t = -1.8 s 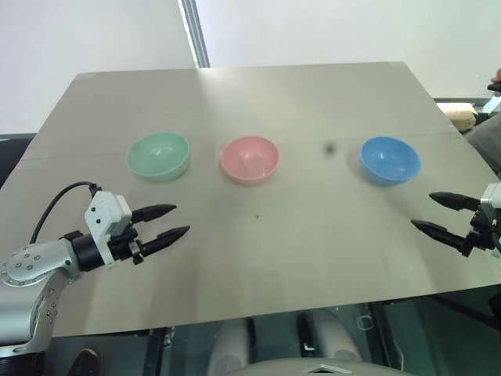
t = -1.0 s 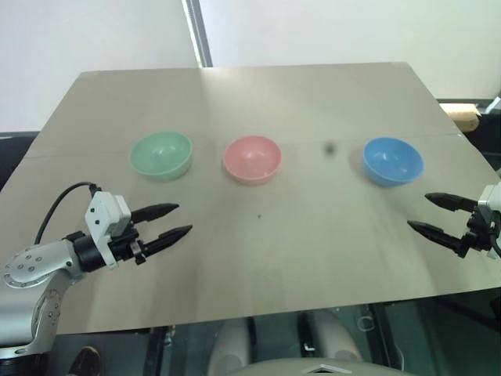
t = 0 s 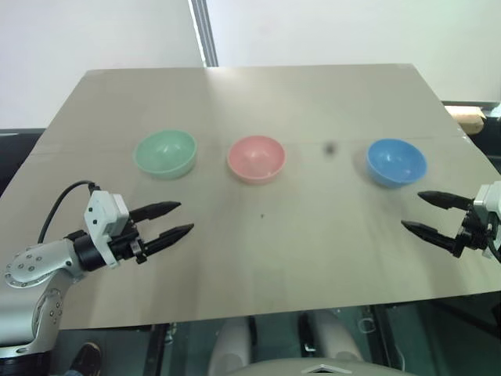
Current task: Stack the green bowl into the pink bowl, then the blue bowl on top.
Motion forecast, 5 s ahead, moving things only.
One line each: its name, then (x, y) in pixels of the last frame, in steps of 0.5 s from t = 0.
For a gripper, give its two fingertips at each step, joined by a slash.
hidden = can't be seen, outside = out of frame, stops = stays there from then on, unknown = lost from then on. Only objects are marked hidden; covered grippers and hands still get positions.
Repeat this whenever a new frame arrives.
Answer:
pink bowl: (255, 160) (255, 160) (255, 160) (258, 158) (265, 156) (280, 172) (300, 196) (305, 205) stops
left gripper: (182, 203)/(195, 224) (180, 198)/(193, 219) (182, 195)/(196, 216) (183, 193)/(197, 214) (184, 192)/(197, 212) (182, 192)/(195, 213) (185, 189)/(197, 211) (188, 188)/(199, 209) (187, 191)/(198, 212) (171, 184)/(185, 203) (149, 164)/(168, 182)
right gripper: (416, 193)/(401, 222) (380, 176)/(364, 206) (292, 159)/(281, 190) (280, 167)/(270, 194) (270, 175)/(264, 190) (283, 194)/(277, 201) (305, 219)/(300, 227) (301, 214)/(300, 240) (348, 189)/(340, 219) (384, 177)/(371, 205) (384, 172)/(374, 204)

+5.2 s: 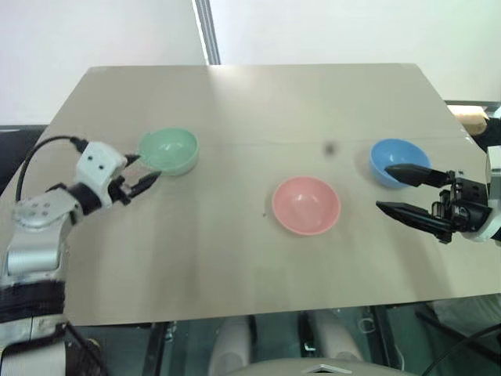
green bowl: (168, 152) (166, 154) (168, 154) (156, 148) (201, 126) (279, 156) (307, 176) (304, 188) (303, 199) stops
left gripper: (141, 155)/(162, 172) (158, 152)/(175, 169) (158, 150)/(173, 170) (166, 168)/(173, 172) (206, 150)/(215, 157) (266, 187)/(262, 192) (290, 183)/(278, 196) (282, 139)/(270, 178) (222, 160)/(220, 195) (205, 160)/(208, 195) (206, 152)/(210, 187)
right gripper: (384, 168)/(375, 203) (383, 165)/(373, 201) (385, 168)/(374, 202) (387, 164)/(375, 199) (391, 164)/(377, 199) (389, 162)/(376, 197) (388, 162)/(375, 197) (389, 162)/(375, 197) (391, 165)/(377, 201) (400, 164)/(384, 193) (392, 171)/(379, 193)

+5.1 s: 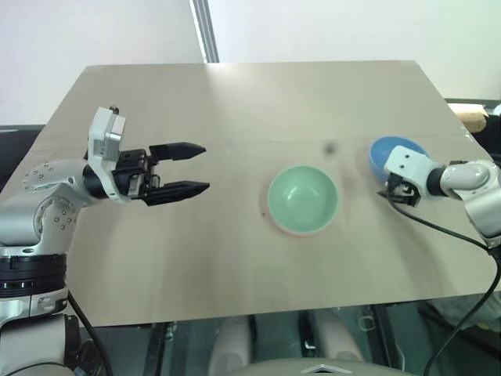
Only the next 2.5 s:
pink bowl: (303, 206) (303, 206) (305, 206) (313, 206) (310, 207) (307, 206)
green bowl: (303, 199) (303, 199) (306, 199) (317, 200) (312, 201) (309, 199)
blue bowl: (399, 161) (390, 154) (338, 137) (324, 193) (319, 195) (313, 194)
left gripper: (207, 150)/(211, 185) (206, 160)/(209, 194) (205, 168)/(205, 204) (204, 177)/(203, 213) (204, 178)/(203, 214) (201, 183)/(200, 219)
right gripper: (390, 172)/(377, 193) (378, 172)/(369, 180) (340, 158)/(323, 170) (315, 208)/(311, 226) (308, 191)/(308, 225) (375, 181)/(367, 209)

